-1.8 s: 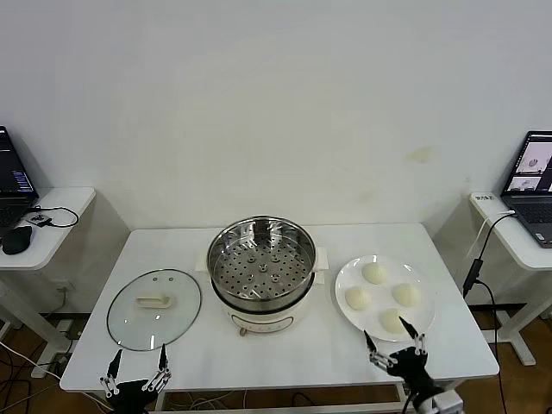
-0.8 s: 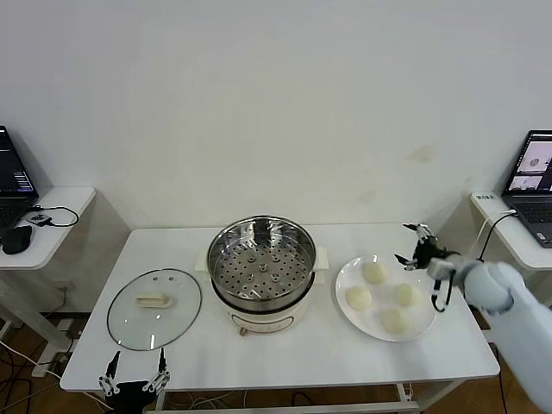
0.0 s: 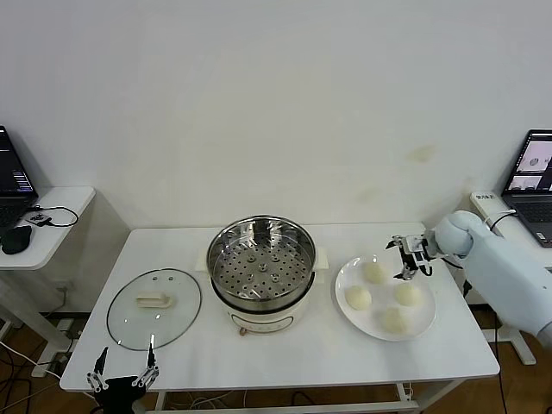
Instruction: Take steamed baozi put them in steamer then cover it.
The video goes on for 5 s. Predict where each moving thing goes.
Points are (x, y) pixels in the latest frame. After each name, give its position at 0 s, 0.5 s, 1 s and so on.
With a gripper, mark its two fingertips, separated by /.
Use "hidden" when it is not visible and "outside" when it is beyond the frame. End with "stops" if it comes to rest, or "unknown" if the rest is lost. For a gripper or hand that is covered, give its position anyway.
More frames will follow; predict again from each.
white baozi: (374, 273) (374, 273) (374, 273) (373, 271) (351, 239) (328, 208) (289, 217) (260, 234) (253, 242) (260, 240) (260, 240)
robot's left gripper: (106, 348)/(149, 344) (101, 348)/(145, 343) (99, 347)/(143, 342) (99, 345)/(143, 340) (100, 343)/(145, 339) (106, 341)/(150, 336) (106, 342)/(149, 337) (101, 340)/(144, 334) (102, 339)/(145, 333) (104, 339)/(147, 333) (104, 335)/(147, 330)
robot's right gripper: (386, 253)/(392, 281) (378, 259)/(385, 285) (374, 264)/(380, 285) (376, 263)/(380, 279) (366, 231)/(371, 249) (322, 194)/(328, 213) (268, 212)/(280, 228) (252, 232)/(267, 243) (248, 239)/(265, 248) (248, 231)/(274, 244) (269, 214)/(291, 238)

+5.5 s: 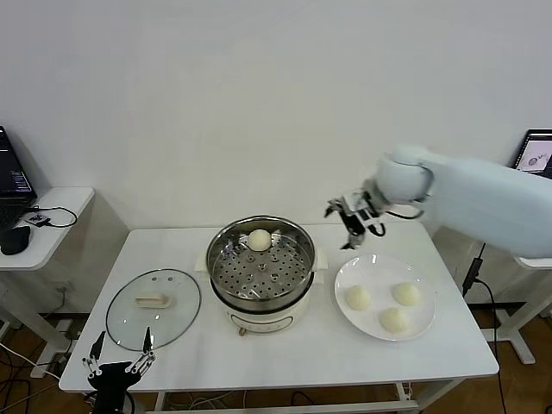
white baozi: (359, 298) (359, 298) (359, 298) (359, 296) (359, 291) (360, 285) (325, 250) (286, 225) (242, 244) (232, 258) (230, 261)
robot's left gripper: (103, 332)/(146, 328) (100, 335)/(144, 330) (97, 338)/(141, 333) (98, 337)/(141, 332) (97, 338)/(140, 333) (97, 336)/(140, 331) (100, 333)/(143, 328) (92, 332)/(136, 326) (87, 329)/(132, 323) stops
robot's right gripper: (339, 225)/(351, 256) (368, 261)/(377, 292) (365, 277)/(374, 307) (357, 283)/(365, 312) (357, 289)/(363, 311) (361, 273)/(366, 294) (342, 220)/(346, 243) (276, 215)/(279, 240) (240, 238)/(243, 261) (231, 250)/(233, 273) (240, 241)/(245, 271)

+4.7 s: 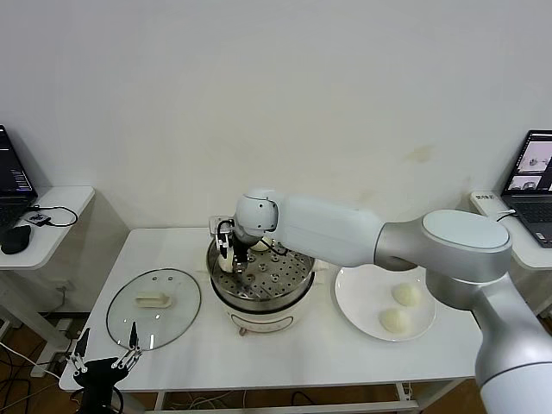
white baozi: (395, 320) (395, 320) (395, 320) (395, 320) (395, 320) (395, 320) (395, 318) (393, 300) (365, 266) (304, 242) (263, 255)
robot's left gripper: (87, 329)/(132, 323) (87, 328)/(132, 322) (95, 332)/(139, 326) (92, 337)/(136, 331) (86, 339)/(130, 334) (84, 339)/(129, 333) (84, 339)/(129, 333) (84, 338)/(129, 332) (85, 336)/(130, 330) (82, 335)/(127, 329) (75, 336)/(121, 329)
robot's right gripper: (231, 249)/(234, 275) (257, 234)/(265, 264) (338, 241)/(351, 273) (389, 276)/(403, 307) (401, 303)/(415, 334) (395, 308)/(406, 338) (392, 313)/(401, 336) (394, 298)/(401, 320) (371, 235)/(376, 258) (302, 211)/(310, 234) (257, 250)/(272, 269)

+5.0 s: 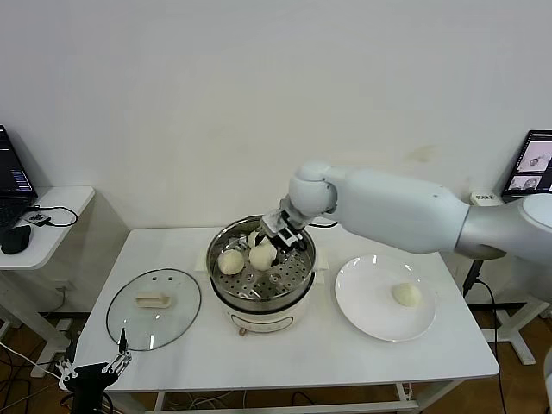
white baozi: (263, 255) (255, 273) (257, 283) stops
white baozi: (407, 294) (407, 294) (407, 294) (407, 294) (407, 294) (407, 294) (407, 294) (407, 294) (406, 293) (405, 291) (399, 264)
robot's right gripper: (257, 250)/(272, 269) (247, 270)/(267, 284) (244, 276)/(270, 290) (249, 249)/(276, 270) (318, 229)/(334, 258) (383, 248)/(393, 279) (402, 275)/(410, 304) (406, 281)/(414, 310) (407, 283)/(413, 306) (408, 285)/(413, 303) (400, 257)/(404, 276)

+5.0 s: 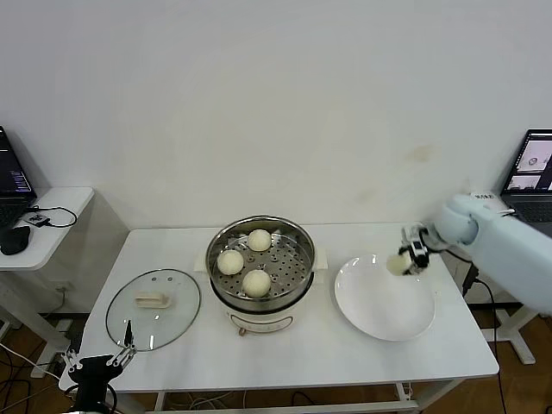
white baozi: (399, 264) (350, 232) (301, 238) (280, 249) (282, 256) stops
robot's left gripper: (81, 327)/(126, 321) (83, 324)/(128, 320) (81, 323)/(126, 318) (81, 322)/(126, 317) (81, 323)/(126, 317) (79, 323)/(125, 318) (87, 320)/(131, 316) (91, 319)/(134, 317) (103, 302)/(137, 316) (128, 295)/(144, 315) (137, 282)/(146, 302)
robot's right gripper: (400, 257)/(404, 276) (346, 207)/(349, 228) (294, 220)/(296, 241) (283, 243)/(284, 263) (286, 249)/(287, 269) (290, 232)/(289, 262) (301, 206)/(289, 237) (341, 196)/(313, 219) (431, 245)/(395, 252) (482, 285)/(440, 286) (491, 305)/(448, 304)

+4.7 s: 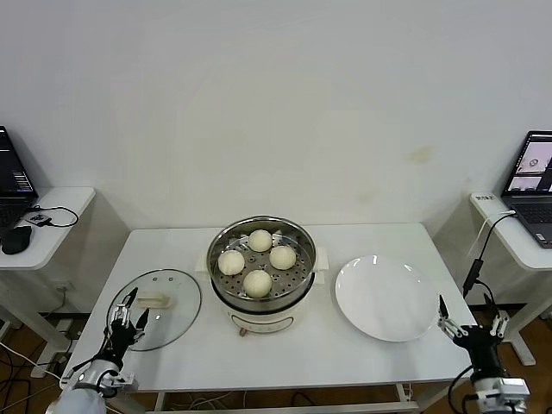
glass lid with cream handle: (154, 310) (154, 310) (154, 310) (155, 309) (152, 307) (140, 303) (131, 286) (157, 268) (199, 259) (233, 251) (257, 255)
robot's left gripper: (134, 289)/(146, 310) (137, 278)/(145, 299) (138, 269)/(146, 289) (145, 268)/(150, 284) (149, 279)/(150, 283) (141, 274)/(142, 276) (116, 259)/(117, 261) (139, 233)/(141, 235) (186, 224)/(187, 227) (222, 214)/(222, 217) (255, 217)/(256, 220)
robot's right gripper: (487, 295)/(445, 294) (490, 310)/(448, 309) (480, 320)/(439, 319) (474, 324)/(434, 325) (471, 326)/(432, 327) (466, 325)/(427, 327) (455, 322)/(418, 326) (449, 319)/(412, 323) (444, 327)/(406, 329) (438, 331)/(401, 332) (435, 336)/(399, 337)

